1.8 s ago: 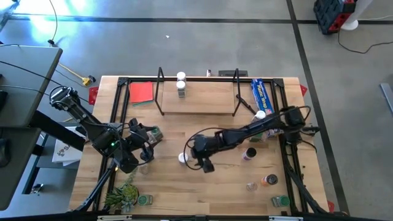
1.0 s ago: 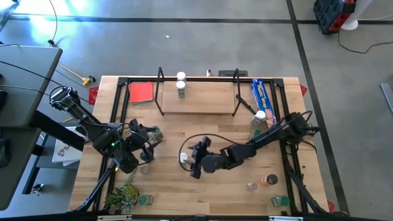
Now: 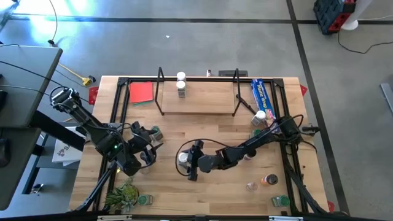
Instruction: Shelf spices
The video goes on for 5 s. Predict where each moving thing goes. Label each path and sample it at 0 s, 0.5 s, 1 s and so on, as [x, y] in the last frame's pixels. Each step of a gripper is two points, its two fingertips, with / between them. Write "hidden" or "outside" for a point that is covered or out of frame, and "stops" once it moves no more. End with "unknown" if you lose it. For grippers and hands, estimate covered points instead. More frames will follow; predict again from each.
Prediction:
white-capped spice jar: [184, 159] [182, 158] [182, 119] [182, 108] [181, 102] [182, 99] stops
robot's left gripper: [158, 132]/[163, 143] [158, 131]/[163, 142] [157, 128]/[163, 138] [154, 113]/[161, 123] stops
robot's right gripper: [179, 164]/[181, 152] [177, 161]/[178, 153] [177, 117]/[177, 110] [179, 108]/[179, 100] [176, 101]/[177, 94] [177, 99]/[178, 91] [177, 97]/[177, 88] [177, 116]/[177, 114] [180, 108]/[180, 108] [182, 107]/[182, 107] [183, 106]/[183, 106]

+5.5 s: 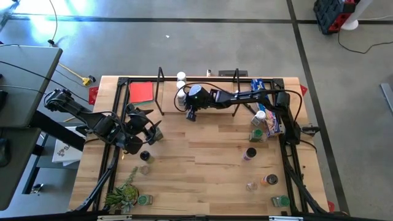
robot's right gripper: [184, 104]/[184, 104] [188, 106]/[188, 106] [185, 99]/[185, 99] [185, 104]/[185, 104] [176, 105]/[176, 105] [179, 102]/[179, 102] [183, 100]/[183, 100] [189, 91]/[189, 91] [188, 93]/[188, 93] [185, 94]/[185, 94] [184, 92]/[184, 92]

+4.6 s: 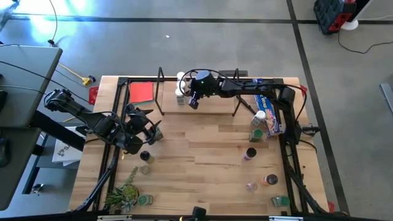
robot's left gripper: [154, 110]/[161, 120] [154, 110]/[161, 120] [154, 110]/[161, 120] [154, 111]/[162, 121] [166, 100]/[171, 107] [171, 96]/[171, 96] [175, 94]/[175, 94] [174, 96]/[174, 96] stops
robot's right gripper: [185, 93]/[185, 93] [184, 92]/[184, 92] [184, 90]/[184, 90] [187, 94]/[187, 94] [190, 102]/[190, 102] [194, 103]/[194, 103] [194, 103]/[194, 103] [186, 100]/[186, 100] [185, 99]/[185, 99] [186, 96]/[186, 96] [186, 100]/[186, 100]

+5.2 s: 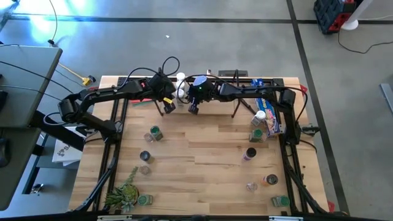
robot's left gripper: [174, 98]/[174, 98] [175, 98]/[175, 98] [175, 98]/[175, 98] [176, 97]/[176, 97] [177, 97]/[177, 97] [178, 97]/[178, 97] [178, 99]/[178, 99] [177, 93]/[177, 93] [174, 89]/[174, 89] [165, 89]/[165, 89] [165, 92]/[165, 93]
robot's right gripper: [185, 99]/[185, 99] [185, 95]/[185, 95] [184, 99]/[184, 99] [185, 97]/[185, 97] [185, 97]/[185, 97] [187, 97]/[187, 97] [188, 98]/[188, 98] [190, 92]/[190, 92] [191, 89]/[191, 89] [180, 99]/[181, 89] [179, 102]/[181, 91]

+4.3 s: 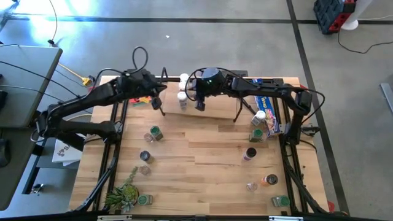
robot's right gripper: [186, 96]/[187, 91] [179, 101]/[181, 89] [180, 101]/[181, 91] [180, 100]/[182, 93] [180, 99]/[182, 92] [180, 98]/[183, 91] [180, 99]/[183, 91] [180, 97]/[184, 88] [191, 104]/[194, 100] [189, 103]/[189, 103] [187, 104]/[187, 103]

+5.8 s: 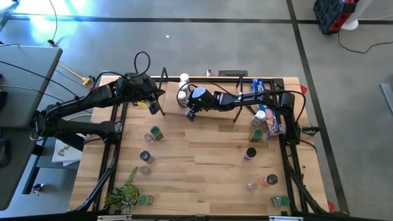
white-capped spice jar: [259, 118] [259, 118] [259, 118] [259, 118] [259, 118] [258, 118] [257, 115] [233, 105] [209, 102] [192, 107] [189, 110]
robot's left gripper: [165, 92]/[165, 92] [164, 105]/[164, 105] [165, 110]/[165, 110] stops
robot's right gripper: [186, 105]/[186, 105] [198, 111]/[198, 111] [248, 113]/[250, 110] [259, 119]/[266, 109] [258, 121]/[264, 111] [258, 120]/[264, 111] [259, 117]/[263, 111] [249, 100]/[254, 93] [203, 107]/[202, 100] [194, 109]/[193, 103] [194, 107]/[193, 100]

